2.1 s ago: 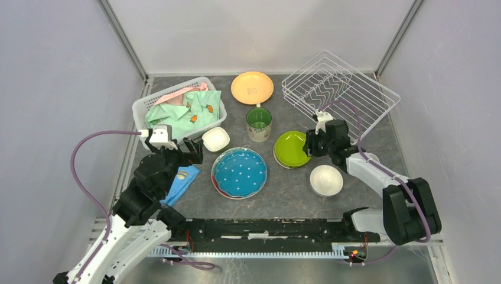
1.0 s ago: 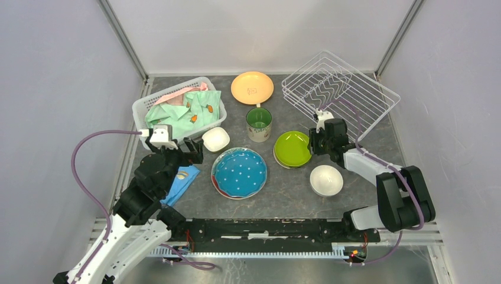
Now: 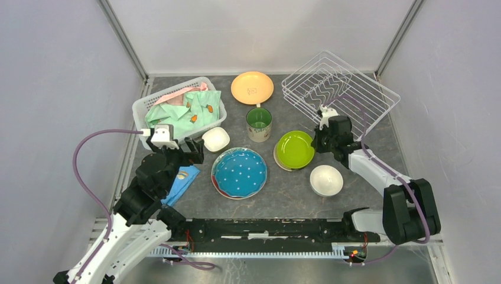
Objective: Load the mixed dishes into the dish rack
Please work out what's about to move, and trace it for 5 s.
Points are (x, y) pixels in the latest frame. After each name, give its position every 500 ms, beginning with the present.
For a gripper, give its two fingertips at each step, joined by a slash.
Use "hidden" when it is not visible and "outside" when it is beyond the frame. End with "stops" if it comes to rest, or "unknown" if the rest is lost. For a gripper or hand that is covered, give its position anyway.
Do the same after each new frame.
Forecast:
green plate: (296, 150) (299, 148) (298, 142) (306, 114) (321, 86) (342, 70) (351, 59) (348, 62) (343, 68) (340, 74) (340, 75)
left gripper: (204, 140)/(187, 138) (205, 141)/(188, 139) (212, 142)/(197, 136) (219, 142)/(206, 134) (222, 144)/(209, 134) (220, 144)/(207, 135) (220, 145)/(207, 135) (221, 145)/(209, 135) stops
right gripper: (312, 144)/(314, 147) (314, 142)/(316, 146) (315, 138)/(317, 141) (323, 113)/(325, 117) (336, 87)/(338, 91) (351, 71)/(353, 74) (356, 62)/(359, 65) (353, 65)/(356, 68) (349, 71)/(352, 73) (349, 70)/(352, 74) (336, 84)/(346, 90)

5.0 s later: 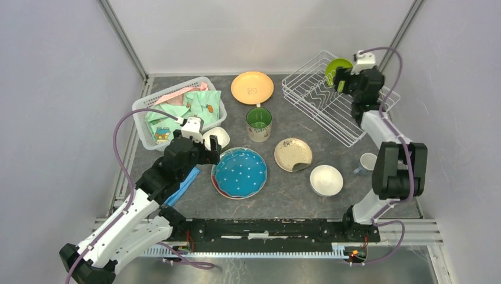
right gripper: (335, 86)/(345, 91) (324, 101)/(335, 105) (313, 116)/(326, 118) (302, 131)/(316, 132) stops

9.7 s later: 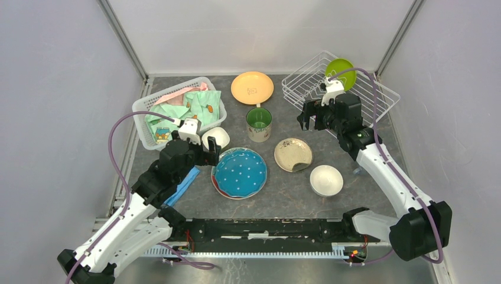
clear glass plate: (293, 155) (293, 155) (293, 155) (293, 155) (293, 155) (293, 155) (293, 155) (295, 152) (299, 141) (301, 122) (307, 98)
left gripper: (221, 147)/(211, 137) (221, 147)/(211, 137) (219, 146)/(210, 137) (214, 138)/(197, 133) (214, 139)/(199, 134) stops
right gripper: (301, 129)/(316, 130) (300, 133)/(315, 133) (298, 133)/(314, 134) (303, 128)/(313, 129) (285, 122)/(295, 123) (296, 131)/(304, 136) (303, 138)/(308, 143) (306, 136)/(310, 140) (310, 130)/(313, 133) (314, 118)/(317, 121) (321, 98)/(324, 101)

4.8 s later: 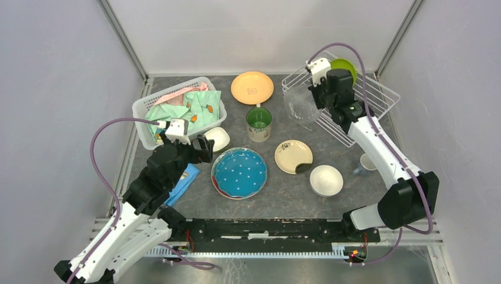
clear glass plate: (302, 104) (318, 84) (331, 65) (332, 67) (333, 70) (333, 71) (332, 78) stops
right gripper: (317, 106)/(320, 108) (330, 82)/(333, 84) (341, 60)/(344, 63) (341, 61)/(344, 63) (340, 62)/(343, 64) (338, 62)/(341, 64) (335, 68)/(339, 70) (330, 79)/(335, 80) (321, 96)/(330, 97) (312, 114)/(324, 114) (308, 122)/(320, 122)

